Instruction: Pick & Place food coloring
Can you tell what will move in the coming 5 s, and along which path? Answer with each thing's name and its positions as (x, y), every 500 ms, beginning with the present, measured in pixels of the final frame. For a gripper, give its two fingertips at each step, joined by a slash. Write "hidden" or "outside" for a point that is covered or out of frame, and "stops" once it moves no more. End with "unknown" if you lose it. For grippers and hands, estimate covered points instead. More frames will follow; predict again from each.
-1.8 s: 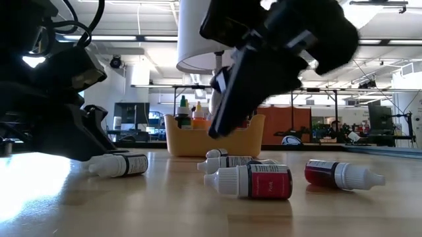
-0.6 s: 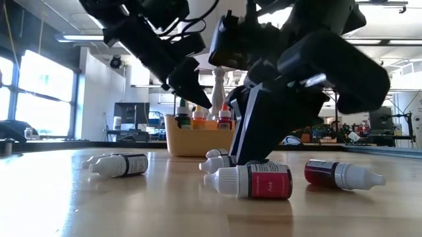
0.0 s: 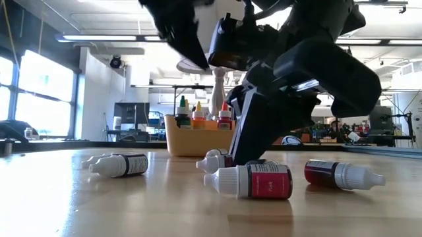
dark red food coloring bottle: (223, 163) (215, 107) (229, 113) hidden hidden hidden hidden hidden hidden hidden hidden
dark food coloring bottle: (109, 163) (109, 163) (109, 163) (109, 163) (109, 163) (109, 163) (109, 162) (123, 149) (163, 118) hidden hidden
robot's left gripper: (206, 71)/(208, 72) outside outside outside (108, 73)/(109, 59) (111, 146)/(113, 145) (110, 168)/(112, 175) (114, 167)/(114, 172) (158, 119)/(159, 121) (206, 114)/(209, 116) (207, 99)/(212, 102)
robot's right gripper: (235, 171)/(231, 168) (217, 102)/(217, 100) (228, 114)/(230, 112) (229, 117)/(232, 113) (223, 108)/(226, 105) (212, 106)/(210, 110) (215, 114)/(211, 118) (214, 112)/(211, 116) (233, 125)/(226, 131) (263, 157)/(255, 159) (269, 164)/(259, 163)

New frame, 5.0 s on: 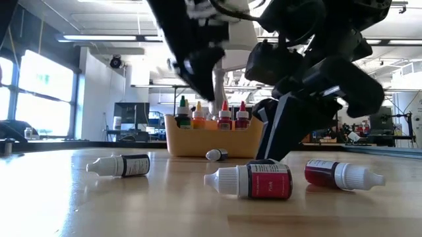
purple food coloring bottle: (120, 166) (120, 166) (120, 166) (120, 166) (120, 166) (120, 166) (120, 166) (114, 165) (102, 164) (90, 163) (84, 163)
black food coloring bottle: (266, 169) (266, 169) (264, 169) (260, 169) (239, 151) (225, 81) (241, 116) hidden hidden hidden hidden
robot's left gripper: (207, 99)/(212, 102) (164, 9)/(166, 7) outside outside (75, 39)/(79, 39) (99, 61)/(105, 62) (141, 69)/(145, 68) (142, 134)/(144, 141) (124, 151)/(121, 161) (115, 132)/(104, 141) (89, 175)/(70, 191)
robot's right gripper: (269, 164)/(259, 163) (276, 137)/(254, 138) (272, 143)/(245, 143) (265, 177)/(245, 169) (243, 157)/(235, 155) (223, 84)/(224, 82) (243, 120)/(245, 119) (235, 115)/(238, 113) (233, 114)/(236, 112) stops

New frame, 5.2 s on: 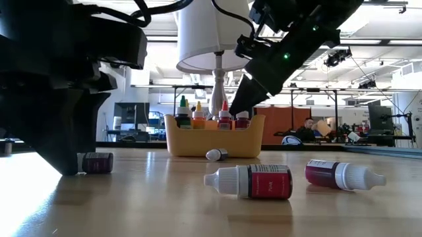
red food coloring bottle: (343, 175) (343, 175) (343, 175) (343, 175) (343, 175) (343, 175) (343, 175) (341, 175) (333, 172) (221, 157) (198, 155)
blue food coloring bottle: (217, 155) (217, 155) (217, 155) (217, 155) (217, 155) (217, 155) (217, 155) (217, 155) (217, 155) (216, 155) (206, 154)
robot's left gripper: (89, 179)/(73, 194) (153, 134)/(152, 138) (215, 117)/(218, 119) (219, 125)/(225, 129) (185, 46)/(188, 46) (127, 10)/(129, 10) (126, 59)/(127, 56) (126, 59)/(126, 57) (124, 61)/(124, 57) (124, 61)/(124, 58) (120, 64)/(120, 59)
robot's right gripper: (230, 113)/(233, 112) (247, 92)/(246, 96) (319, 103)/(317, 106) (307, 100)/(304, 102) (272, 91)/(274, 96) (268, 49)/(273, 61) (358, 126)/(358, 131) (349, 163)/(352, 162) (350, 210)/(345, 204) (288, 155)/(288, 155) (253, 140)/(252, 138)

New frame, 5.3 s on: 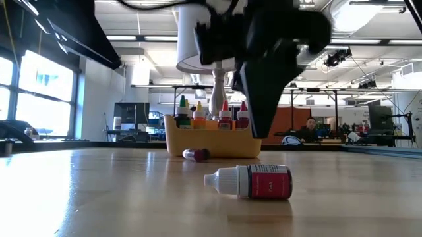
pink food coloring bottle: (251, 182) (251, 182) (254, 180) (264, 178) (244, 149) (216, 104) hidden hidden hidden hidden hidden
robot's right gripper: (264, 138)/(259, 138) (262, 116)/(244, 119) (247, 163)/(235, 157) (278, 219)/(268, 207) (221, 146)/(219, 143) (214, 119)/(215, 117) (204, 122)/(209, 120) (188, 123)/(195, 121) (186, 135)/(194, 132) (194, 153)/(201, 148) (195, 159)/(198, 154)

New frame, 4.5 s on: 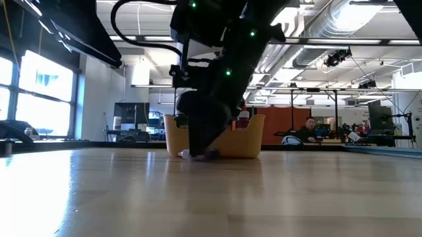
red food coloring bottle: (193, 155) (192, 155) (204, 109) hidden hidden hidden hidden hidden hidden hidden hidden
blue food coloring bottle: (208, 154) (208, 154) (208, 154) (208, 154) (208, 154) (208, 154) (208, 154) (208, 154) (208, 115) hidden hidden
robot's left gripper: (121, 62)/(121, 57) (120, 64)/(120, 58) (120, 64)/(120, 58) (120, 64)/(120, 58) (120, 63)/(120, 58) (121, 63)/(121, 57) (121, 63)/(121, 57) (121, 63)/(121, 57) (121, 63)/(121, 57) (120, 63)/(120, 58) (103, 47)/(104, 44)
robot's right gripper: (194, 153)/(201, 148) (195, 159)/(198, 154) (204, 114)/(205, 111) (229, 127)/(230, 124) (206, 120)/(207, 116) (207, 140)/(207, 133) (216, 158)/(216, 151) (212, 162)/(212, 157) (207, 115)/(208, 113) (215, 117)/(217, 114) (241, 53)/(242, 51)

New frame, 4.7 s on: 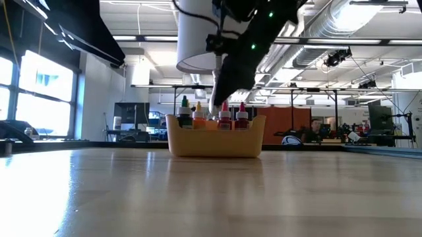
robot's left gripper: (124, 61)/(124, 57) (89, 48)/(89, 44) (86, 19)/(71, 9) (91, 46)/(82, 39) (90, 47)/(79, 40) (90, 49)/(79, 42) (91, 45)/(80, 38) stops
robot's right gripper: (215, 106)/(217, 102) (264, 36)/(264, 37) (300, 36)/(296, 38) (334, 28)/(328, 32) (335, 42)/(329, 46) stops

